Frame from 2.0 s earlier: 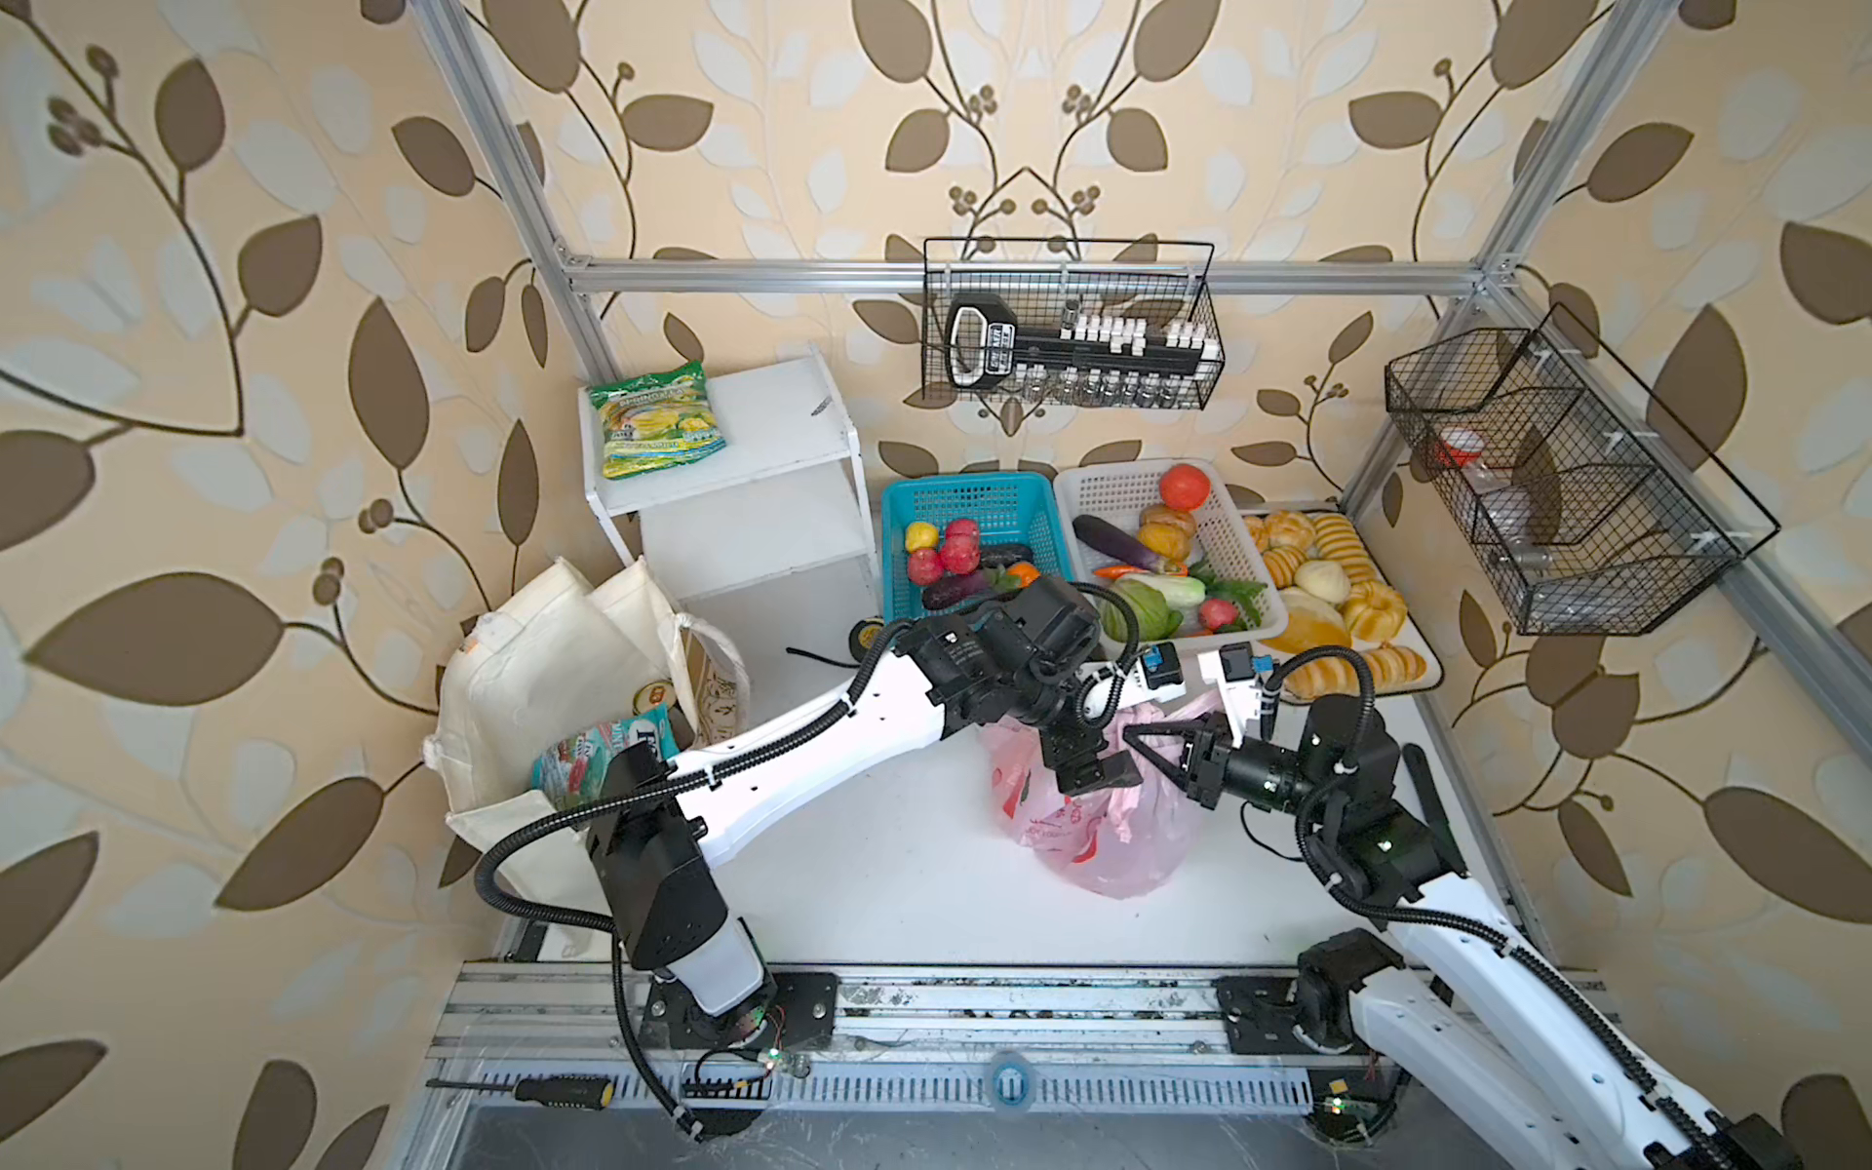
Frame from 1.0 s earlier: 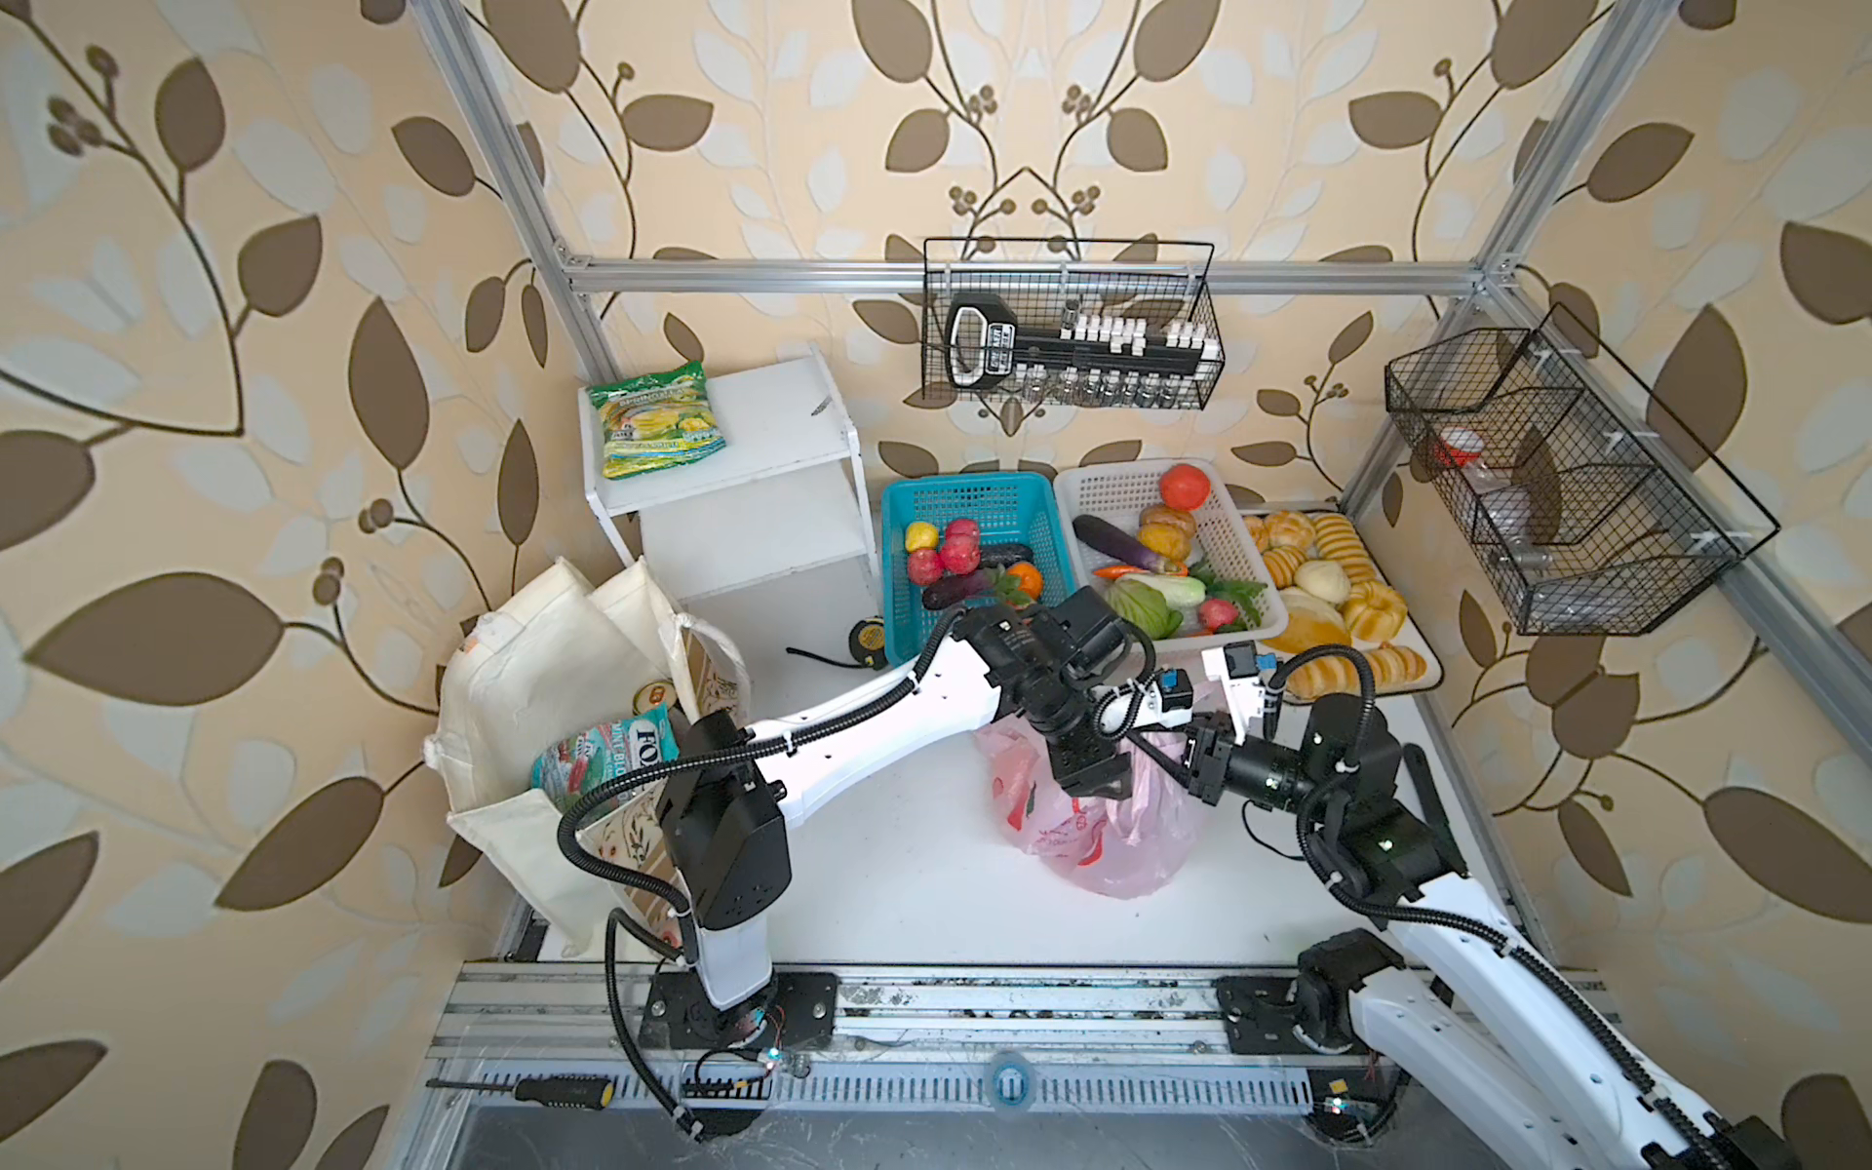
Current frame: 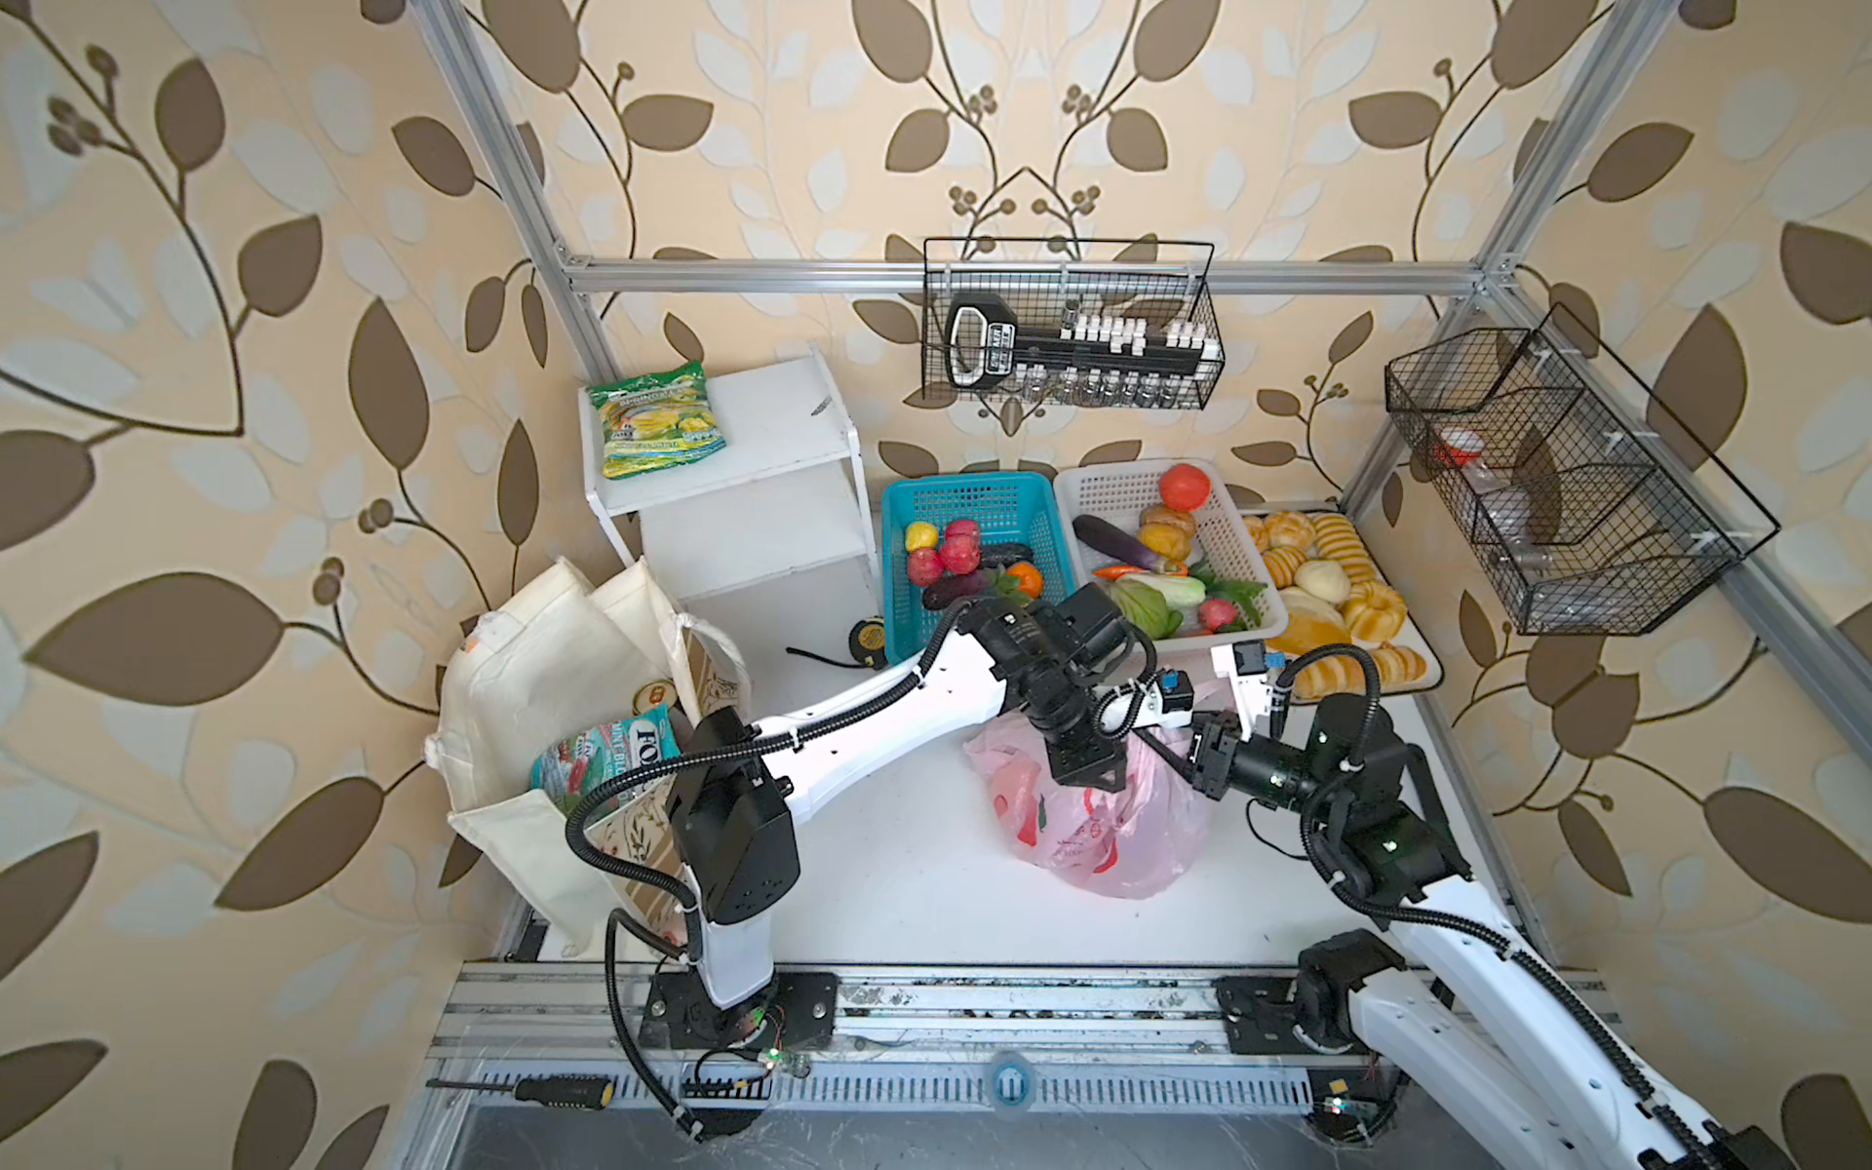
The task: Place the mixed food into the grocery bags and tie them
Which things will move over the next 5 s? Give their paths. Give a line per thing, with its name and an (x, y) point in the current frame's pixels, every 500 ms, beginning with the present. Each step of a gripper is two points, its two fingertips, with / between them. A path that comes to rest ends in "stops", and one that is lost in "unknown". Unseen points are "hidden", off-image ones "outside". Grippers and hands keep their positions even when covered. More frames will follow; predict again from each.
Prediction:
pink plastic bag of food: (1094, 796) (1082, 802) (1070, 809) (1059, 826) (1055, 832) (1065, 828) (1071, 816) (1064, 829) (1056, 841) stops
robot's left gripper: (1113, 765)/(1120, 791) (1122, 771)/(1123, 773) (1104, 760)/(1105, 762) (1068, 764)/(1068, 766) (1074, 785)/(1074, 786) (1066, 765)/(1066, 768) (1080, 752)/(1080, 754) (1077, 770)/(1077, 772) (1061, 786)/(1061, 787) (1049, 802)/(1049, 803) (1058, 781)/(1058, 782)
robot's right gripper: (1135, 723)/(1140, 720) (1136, 731)/(1148, 722) (1120, 792)/(1141, 747) (1124, 778)/(1153, 732) (1085, 785)/(1095, 755) (1118, 776)/(1119, 774) (1104, 795)/(1105, 792) (1121, 805)/(1145, 756) (1173, 772)/(1212, 730) (1150, 704)/(1174, 677) (1061, 801)/(1062, 761)

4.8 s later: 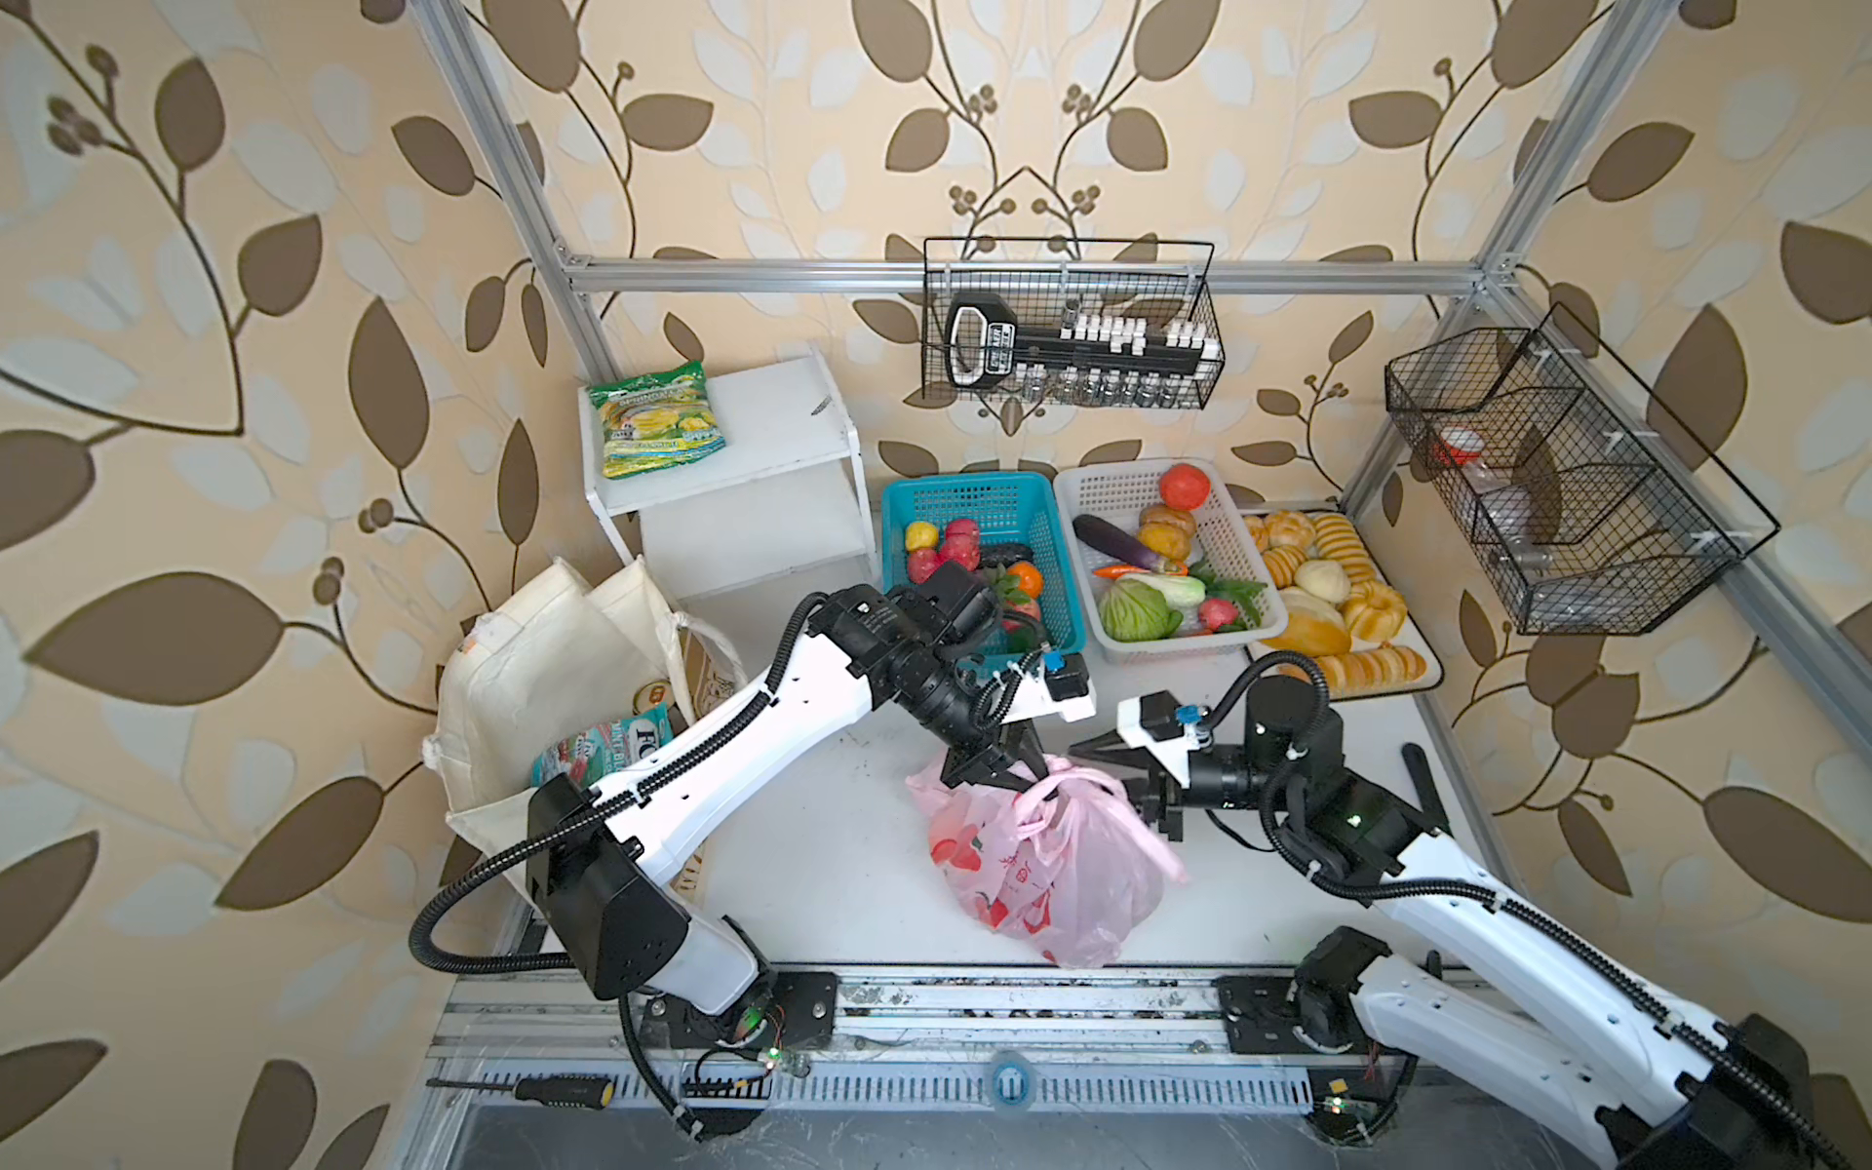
robot's left gripper: (1053, 793)/(1053, 794) (1059, 779)/(1059, 780) (1059, 781)/(1059, 782) (1052, 799)/(1052, 800) (1055, 795)/(1055, 798) (1059, 789)/(1059, 791) (1067, 776)/(1067, 777) (1069, 768)/(1069, 770) stops
robot's right gripper: (1071, 788)/(1074, 751) (1089, 758)/(1096, 720) (1077, 774)/(1080, 734) (1074, 764)/(1075, 730) (1068, 793)/(1065, 767) (1065, 801)/(1061, 775) (1059, 797)/(1056, 769) stops

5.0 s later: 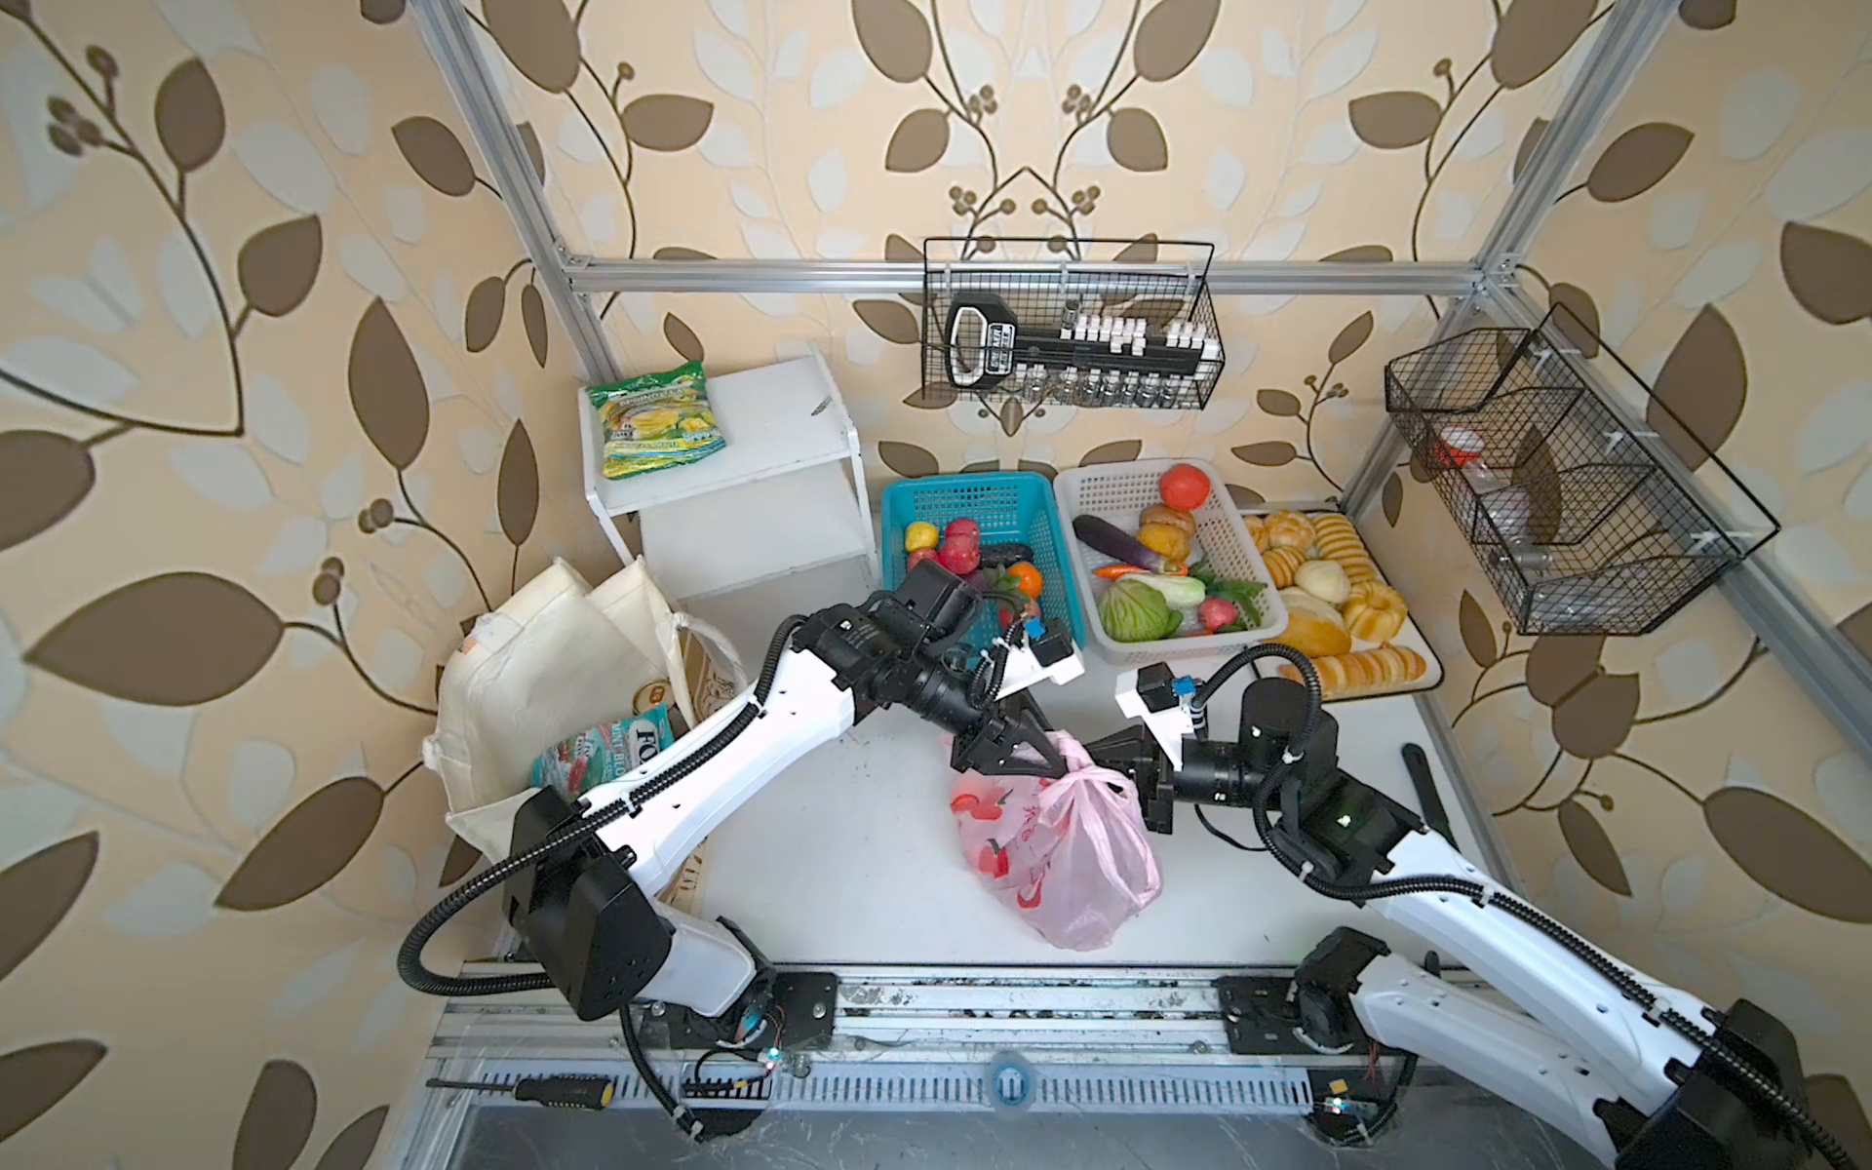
pink plastic bag of food: (1059, 839) (1056, 839) (1072, 833) (1085, 824) (1084, 806) (1093, 791) (1092, 789) (1079, 796) stops
robot's left gripper: (1062, 756)/(1064, 773) (1055, 759)/(1055, 760) (1054, 769)/(1054, 770) (1051, 746)/(1059, 770) (1017, 684)/(1050, 720) (1086, 740)/(1141, 759) (1050, 713)/(1051, 713) (1011, 703)/(1046, 718) (1016, 687)/(1077, 721) (1064, 650)/(1139, 671) (1064, 696)/(1124, 715)
robot's right gripper: (1066, 760)/(1066, 758) (1069, 758)/(1069, 756) (1079, 745)/(1079, 743) (1090, 735)/(1091, 733) (1109, 715)/(1110, 714) (1133, 700)/(1134, 699) (1133, 729)/(1135, 728) stops

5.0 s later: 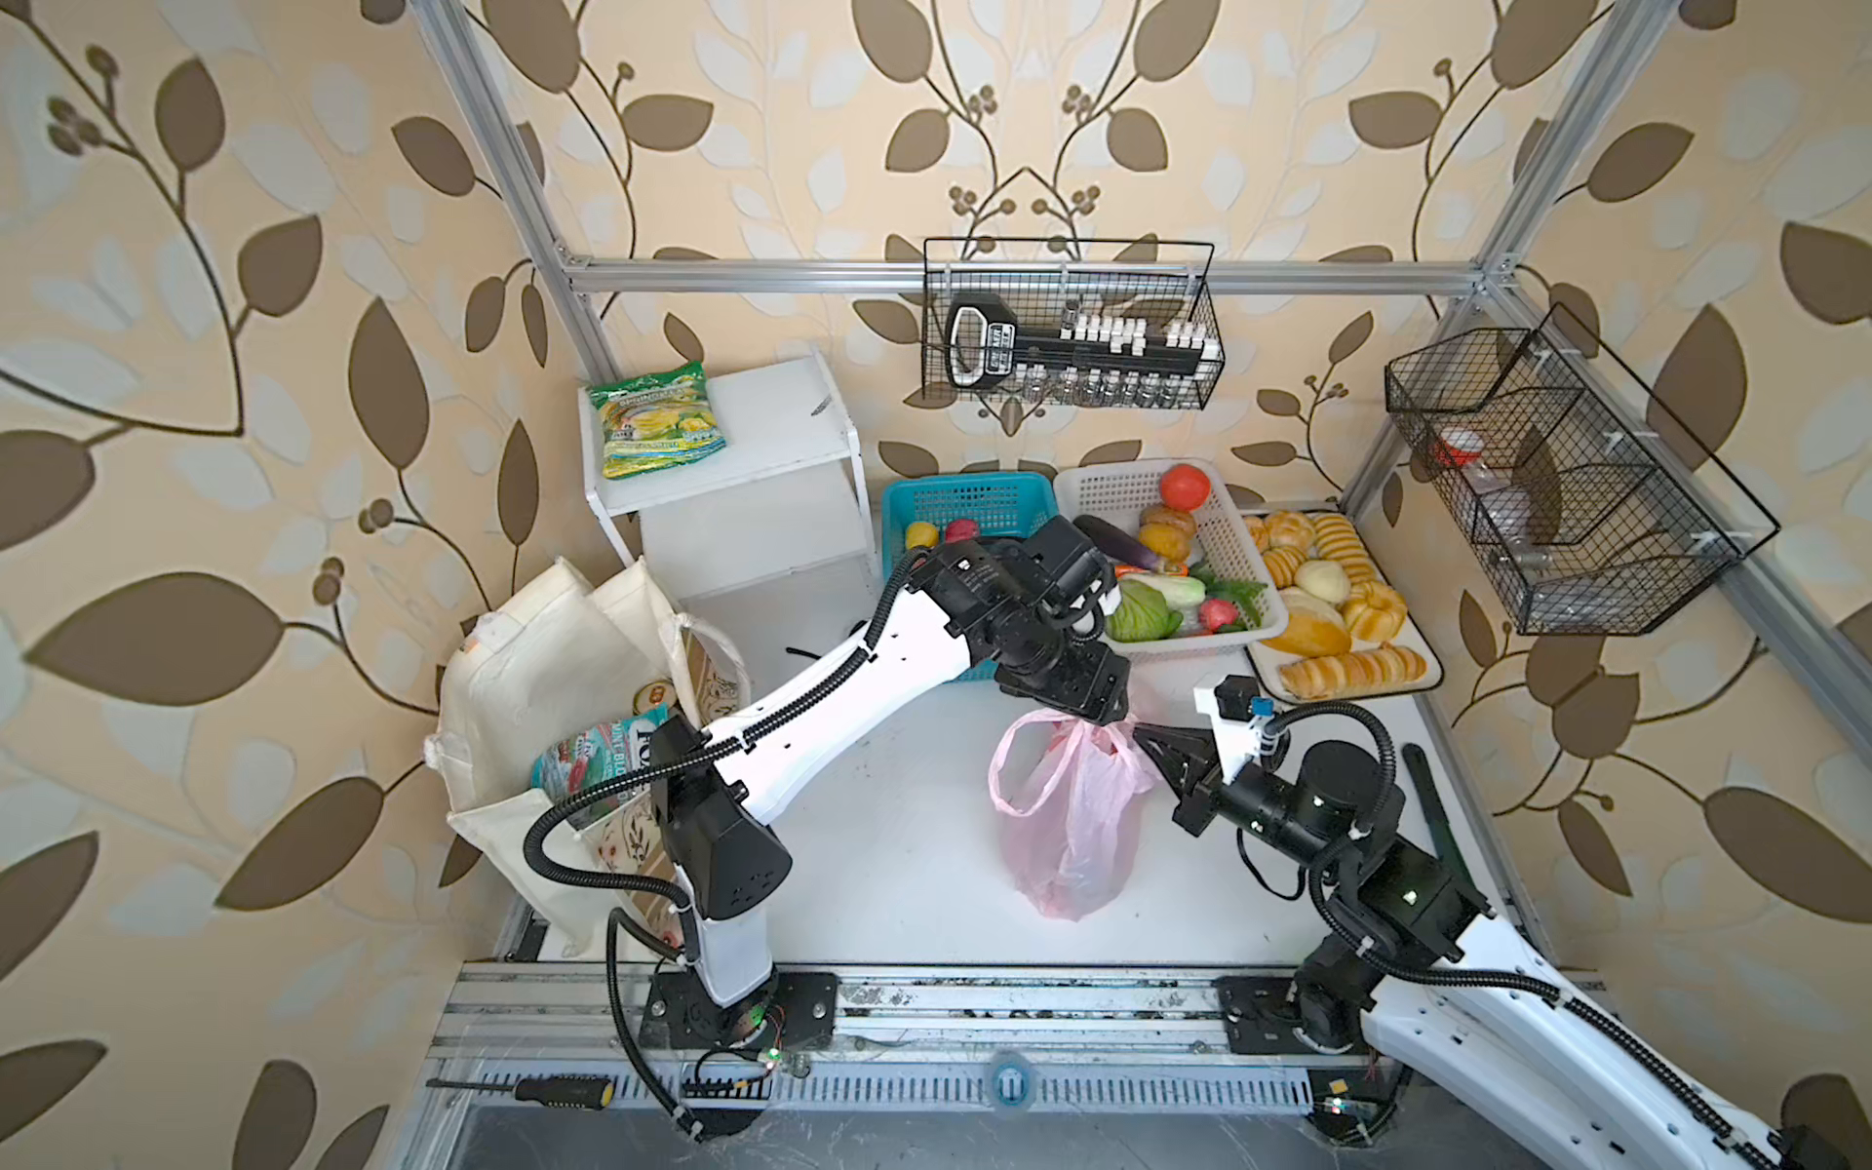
robot's left gripper: (1064, 696)/(1124, 715) (1085, 722)/(1111, 731) (1093, 730)/(1094, 730) (1107, 722)/(1108, 722) (1110, 724)/(1111, 724) (1108, 730)/(1109, 731) (1105, 732)/(1106, 733) (1055, 708)/(1101, 732) (1001, 757)/(1042, 785) (1052, 778)/(1053, 779) (981, 718)/(983, 718)
robot's right gripper: (1135, 731)/(1137, 730) (1136, 731)/(1137, 730) (1147, 744)/(1170, 720) (1090, 795)/(1095, 783) (1135, 766)/(1150, 747) (1106, 767)/(1126, 741) (1116, 752)/(1117, 750) (1124, 742)/(1126, 741) (1127, 739)/(1129, 737) (1131, 736)/(1133, 735) (1213, 721)/(1215, 720)

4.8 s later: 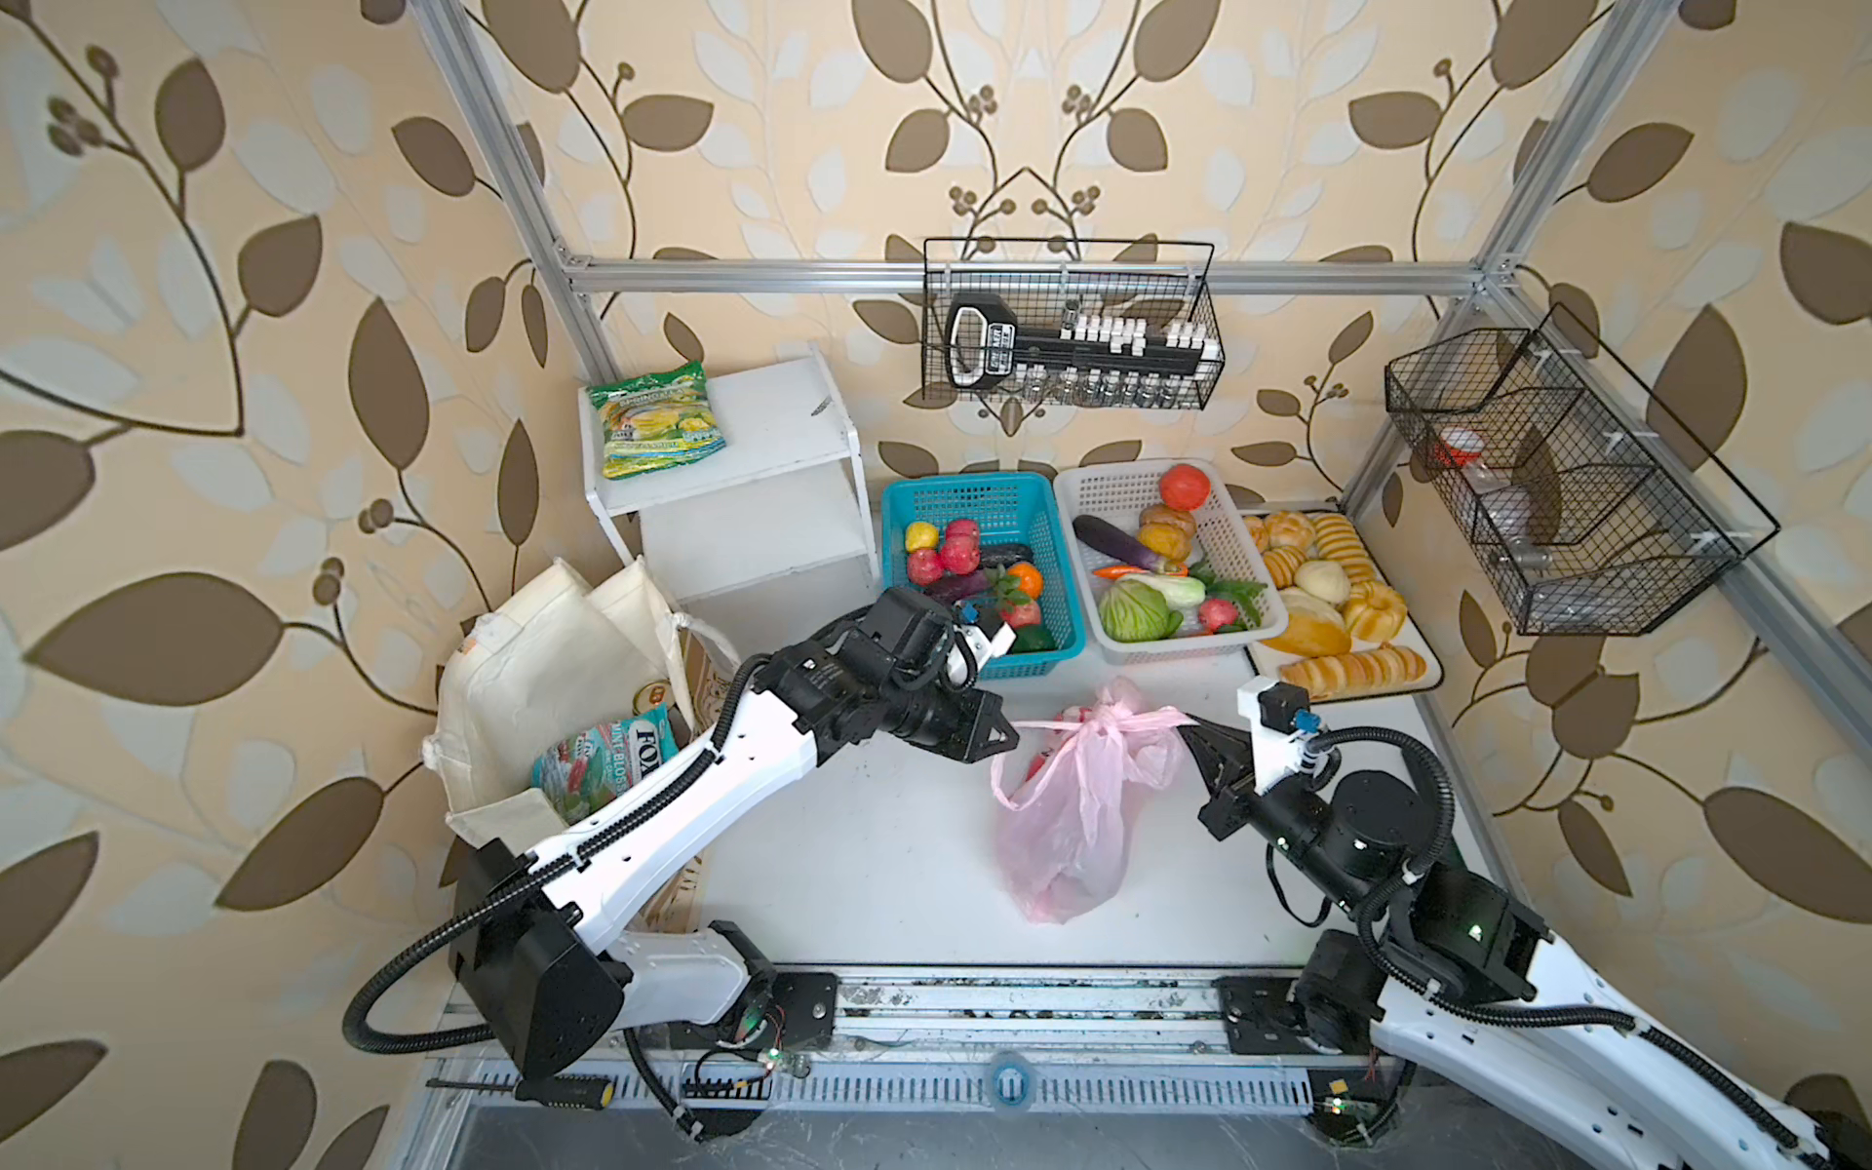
pink plastic bag of food: (1076, 804) (1068, 769) (1018, 769) (1025, 769) (1029, 770) (1028, 772) (1027, 774) (1027, 775) (997, 708) (756, 608) (598, 602)
robot's left gripper: (1012, 739)/(1013, 739) (941, 739)/(942, 739) (887, 766)/(889, 765) (900, 756)/(902, 756) (885, 758)/(909, 758) (900, 767)/(904, 767) (956, 687)/(1014, 704) (1028, 736)/(1085, 792) (1035, 741)/(1037, 743) (729, 548)/(732, 549) (556, 589)/(560, 589)
robot's right gripper: (1181, 720)/(1182, 719) (1240, 739)/(1242, 739) (1246, 741)/(1259, 747) (1128, 730)/(1166, 738) (1152, 726)/(1153, 727) (1179, 736)/(1180, 736) (1223, 694)/(1264, 717) (1218, 720)/(1257, 744) (1214, 724)/(1251, 748) (1207, 715)/(1241, 737) (1201, 713)/(1234, 734)

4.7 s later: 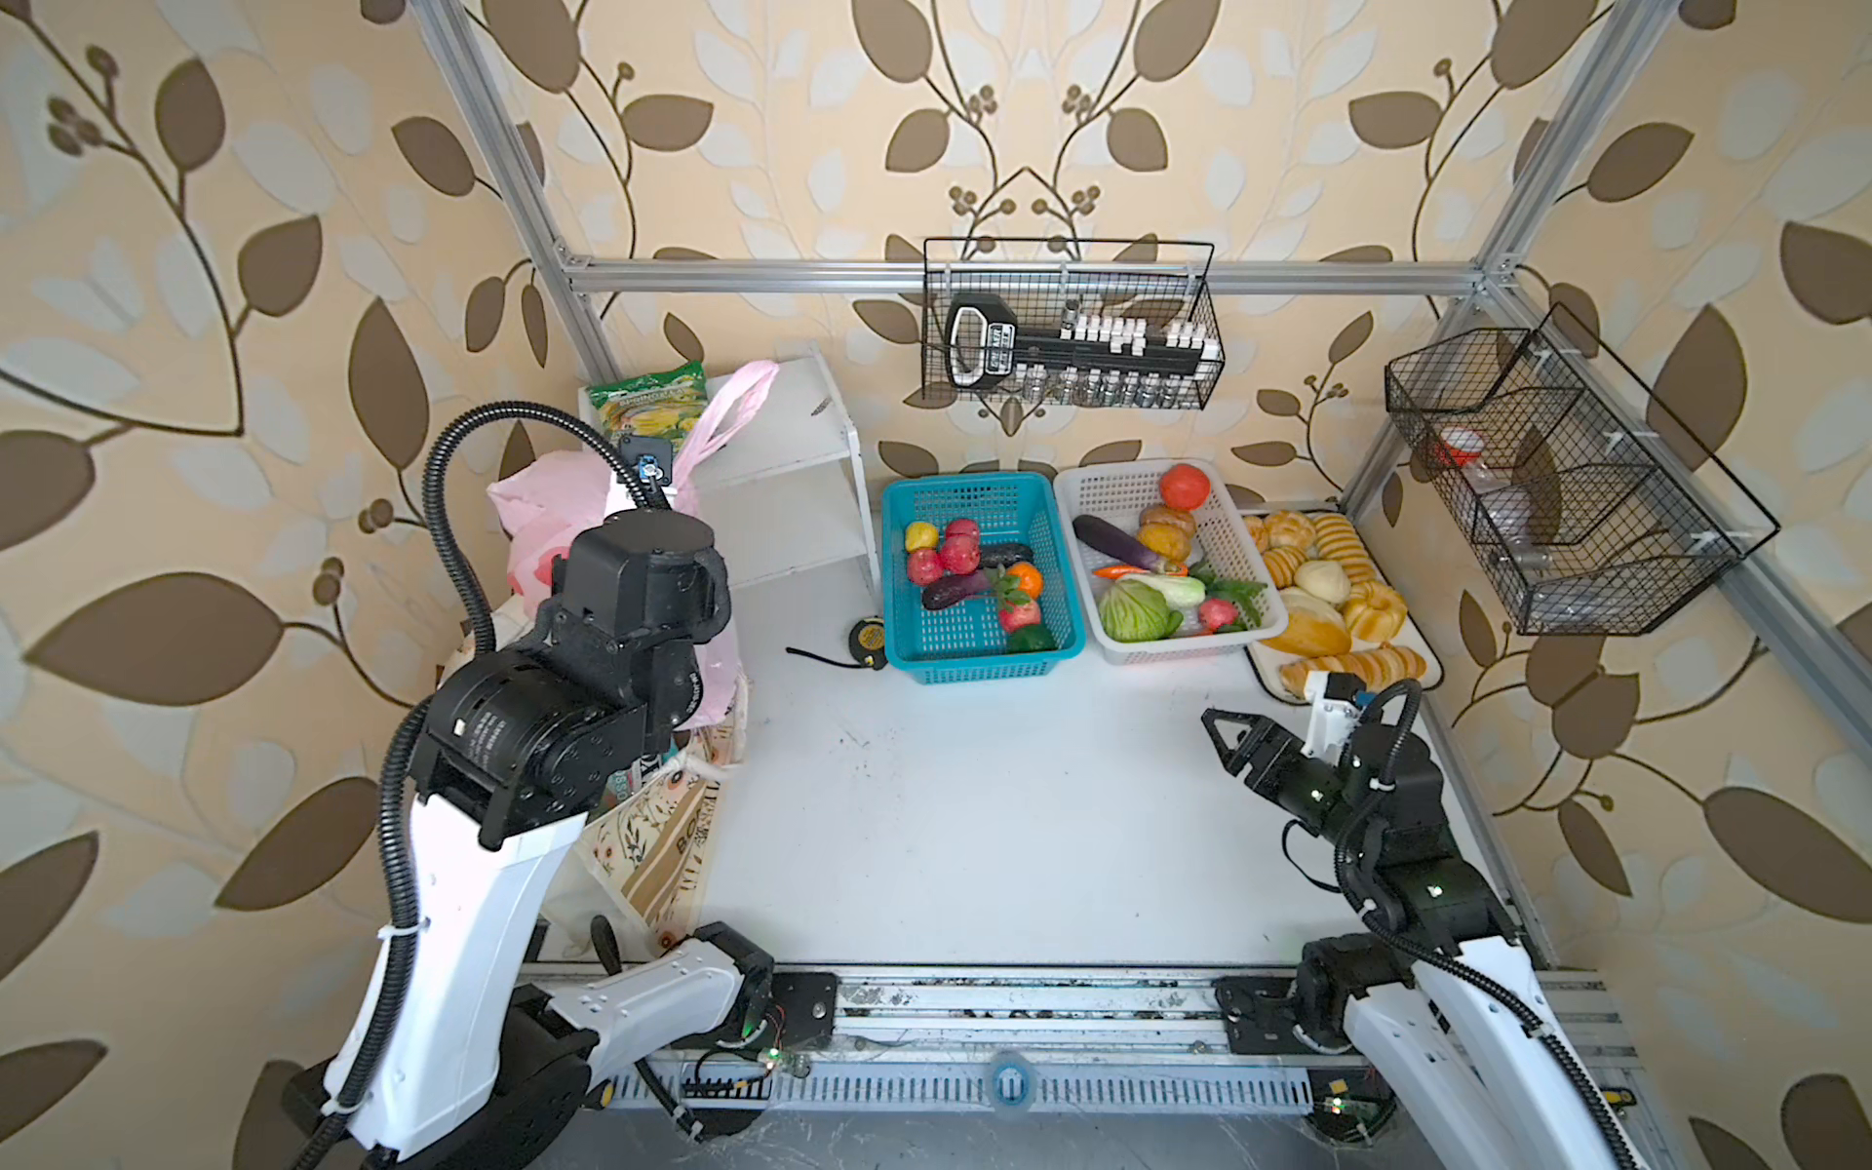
pink plastic bag of food: (608, 570) (591, 624) (574, 677) (574, 691) (578, 695) (582, 701) (588, 710) (588, 711) (579, 711) stops
robot's left gripper: (631, 545)/(635, 545) (570, 629)/(574, 629) (593, 688)/(596, 686) (633, 693)/(635, 691) (623, 704)/(665, 659) (563, 659)/(628, 602) (914, 621)/(982, 634) (783, 679)/(857, 684) (745, 661)/(817, 656) (747, 684)/(816, 680) (738, 690)/(807, 681)
robot's right gripper: (1207, 715)/(1240, 736) (1199, 712)/(1232, 732) (1195, 713)/(1229, 733) (1197, 724)/(1232, 743) (1198, 726)/(1234, 746) (1198, 727)/(1234, 746) (1257, 686)/(1315, 698) (1265, 700)/(1335, 712) (1224, 682)/(1288, 681) stops

